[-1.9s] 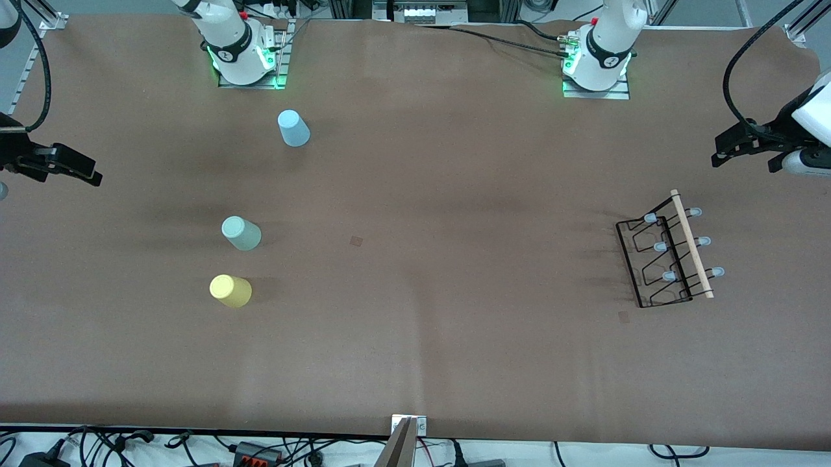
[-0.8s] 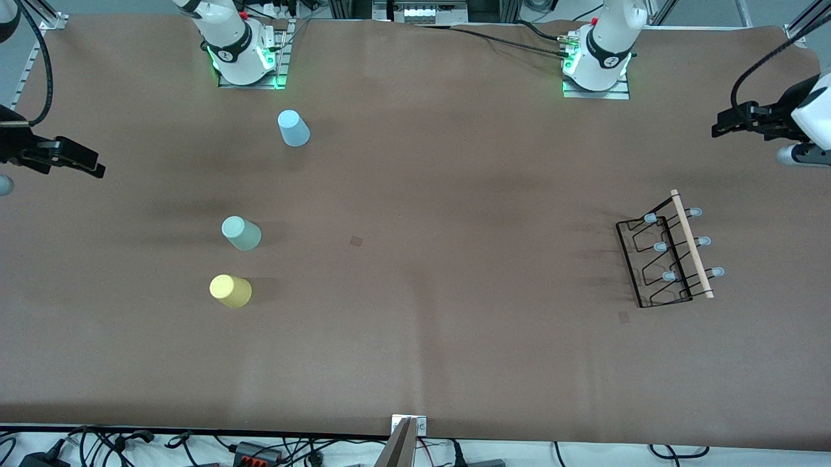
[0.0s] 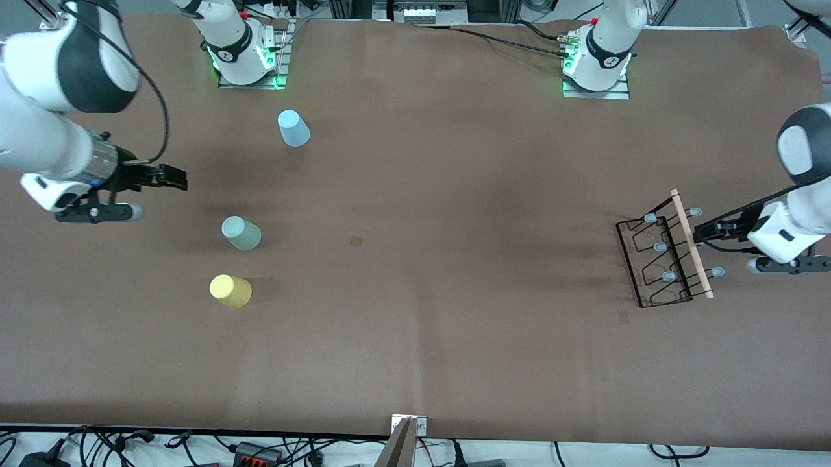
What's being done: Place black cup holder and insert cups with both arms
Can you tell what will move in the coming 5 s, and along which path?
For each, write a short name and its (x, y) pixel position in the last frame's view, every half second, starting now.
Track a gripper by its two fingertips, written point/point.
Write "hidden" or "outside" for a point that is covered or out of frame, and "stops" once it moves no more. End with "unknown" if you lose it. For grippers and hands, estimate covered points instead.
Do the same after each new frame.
black wire cup holder with wooden handle: (665, 253) (665, 253) (666, 253) (628, 247) (556, 239) (455, 223) (408, 207) stops
pale green cup: (241, 233) (241, 233) (241, 233) (241, 233) (241, 233) (241, 233) (241, 233) (241, 234) (250, 231) (311, 192) (373, 153)
robot's left gripper: (697, 238)/(738, 237) (677, 240)/(701, 239) (684, 240)/(691, 240) (669, 236)/(675, 236) (558, 217)/(565, 218) (448, 194)/(455, 196) (408, 185)/(415, 186) (404, 190)/(433, 192) (513, 199)/(558, 202) (606, 213)/(652, 218) (636, 200)/(681, 209)
robot's right gripper: (140, 187)/(183, 186) (172, 200)/(211, 198) (179, 212)/(216, 210) (193, 231)/(229, 231) (207, 233)/(241, 232) (216, 237)/(250, 236) (219, 234)/(252, 233) (222, 233)/(253, 232) (223, 236)/(247, 235) (254, 196)/(281, 199) (360, 138)/(384, 147)

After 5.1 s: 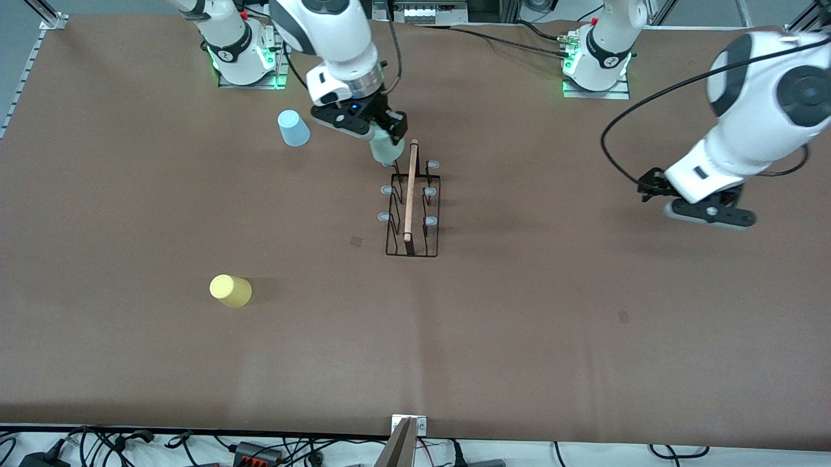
pale green cup: (384, 145) (388, 152) (391, 166) stops
yellow cup: (231, 291) (231, 291) (231, 291) (231, 291) (231, 291) (231, 291) (231, 291) (231, 291) (228, 293) (247, 279) (329, 232)
robot's left gripper: (647, 198)/(693, 206) (733, 162)/(788, 164) (748, 167)/(802, 168) (741, 164)/(795, 166) stops
robot's right gripper: (371, 133)/(395, 142) (375, 142)/(399, 151) (376, 146)/(406, 157) (312, 173)/(350, 182) (204, 228)/(244, 223) (192, 280)/(230, 270) (199, 297)/(234, 287) (210, 295)/(244, 284) (212, 292)/(237, 285) (213, 284)/(240, 279) (325, 215)/(353, 220)

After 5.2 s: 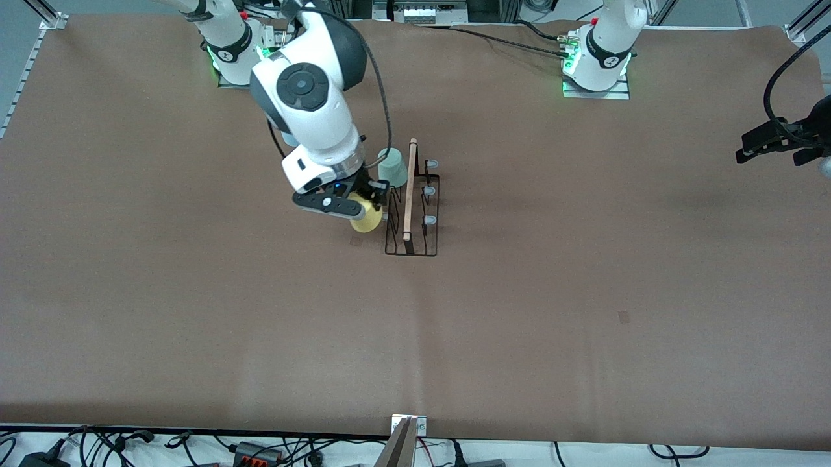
yellow cup: (364, 213) (375, 215) (381, 223) stops
robot's right gripper: (349, 202)/(377, 208) (361, 207)/(388, 213) (369, 213)/(395, 219) (363, 218)/(400, 226) (187, 212)/(232, 224) (78, 168)/(123, 182) (65, 171)/(114, 177) (66, 175)/(114, 183) (58, 175)/(108, 178) stops

